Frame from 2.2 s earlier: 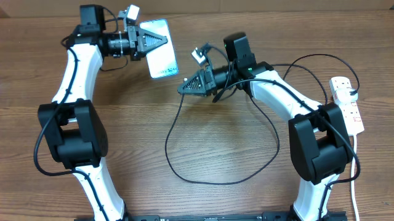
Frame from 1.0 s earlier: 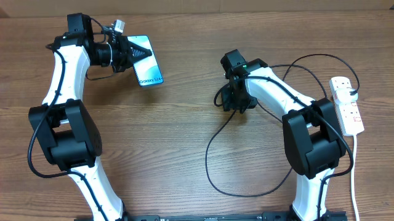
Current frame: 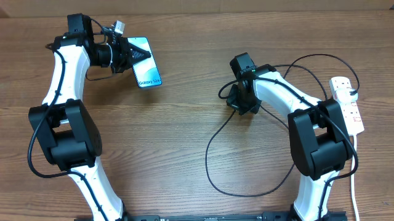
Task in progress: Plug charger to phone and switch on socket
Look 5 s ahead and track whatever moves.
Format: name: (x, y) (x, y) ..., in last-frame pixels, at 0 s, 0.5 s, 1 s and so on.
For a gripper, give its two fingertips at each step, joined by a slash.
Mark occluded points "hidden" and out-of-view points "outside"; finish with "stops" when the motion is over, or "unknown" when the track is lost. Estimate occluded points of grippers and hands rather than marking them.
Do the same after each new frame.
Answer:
Galaxy smartphone: (145, 62) (145, 62) (145, 61) (146, 50) (149, 45) (165, 41) (169, 41) (170, 42) (171, 42) stops
black charger cable: (274, 119) (274, 119) (275, 117) (271, 116) (266, 114) (264, 113) stops
robot's left gripper: (148, 56)/(148, 56) (148, 56)/(148, 56) (148, 56)/(148, 56) (152, 40)/(152, 40) (153, 37)/(153, 37) (172, 33)/(172, 33) (174, 33)/(174, 33) (177, 34)/(177, 34) stops
robot's right gripper: (238, 108)/(238, 109) (237, 109)/(239, 110) (238, 113)/(238, 113) (198, 100)/(198, 100) (184, 96)/(184, 96) (180, 90)/(180, 90) (181, 87)/(181, 87) (181, 84)/(181, 84) stops

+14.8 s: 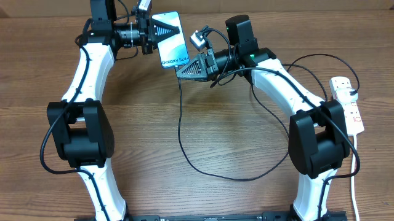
Galaxy smartphone: (171, 40) (168, 42) (172, 45) (175, 45) (175, 44) (176, 47) stops
robot's left gripper: (177, 32)/(177, 32) (175, 36)/(175, 36) (173, 37)/(173, 37) (184, 36)/(184, 36) (184, 36)/(184, 36) (184, 40)/(184, 40) stops
robot's right gripper: (179, 76)/(179, 76) (176, 76)/(176, 76) (176, 73)/(176, 75) (198, 58)/(197, 67) (205, 59)/(203, 67) (193, 83)/(196, 88) (181, 94)/(183, 94) (178, 84)/(181, 86) (184, 78)/(187, 81) stops

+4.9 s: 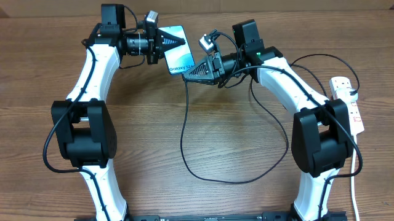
Galaxy smartphone: (177, 50) (177, 47) (177, 45) (177, 45) (178, 44) (177, 43) (180, 45) (185, 52) (184, 60) (176, 73) (166, 92)
black charger cable: (263, 111) (263, 111) (263, 110) (263, 110) (263, 110) (263, 110) (263, 111) (263, 113) (262, 115) (260, 119) (259, 124)
robot's left gripper: (183, 43)/(183, 43) (182, 41)/(182, 41) (181, 38)/(181, 38) (183, 37)/(183, 37) (184, 37)/(184, 37) (184, 36)/(184, 36) (190, 40)/(190, 40) (193, 41)/(193, 41) (193, 42)/(193, 42) (177, 74)/(177, 74) (170, 88)/(170, 88)
robot's right gripper: (186, 78)/(187, 79) (186, 77)/(187, 79) (186, 78)/(187, 79) (186, 78)/(186, 78) (185, 80)/(185, 80) (183, 77)/(183, 77) (183, 70)/(184, 77) (188, 65)/(190, 74) (192, 65)/(195, 72) (214, 77)/(229, 84) (224, 85)/(245, 89)

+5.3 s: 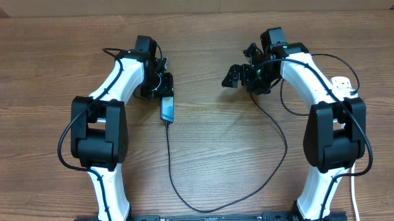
Galaxy smartphone: (167, 100) (166, 102) (167, 104) (168, 105) (172, 107) stops
robot's left gripper: (170, 94)/(170, 94) (167, 97)/(170, 97) (165, 98)/(171, 97) (164, 101)/(171, 100) (162, 104)/(172, 102) (163, 104)/(171, 103) (164, 102)/(166, 101) (151, 98)/(174, 94) (142, 99)/(168, 92) stops
robot's right gripper: (225, 85)/(247, 89) (225, 86)/(247, 89) (225, 86)/(247, 90) (225, 86)/(247, 90) (218, 89)/(239, 93) (215, 91)/(236, 95) (218, 92)/(238, 96) (252, 75)/(280, 78) (328, 74)/(354, 96) (379, 88)/outside (372, 99)/(389, 127)

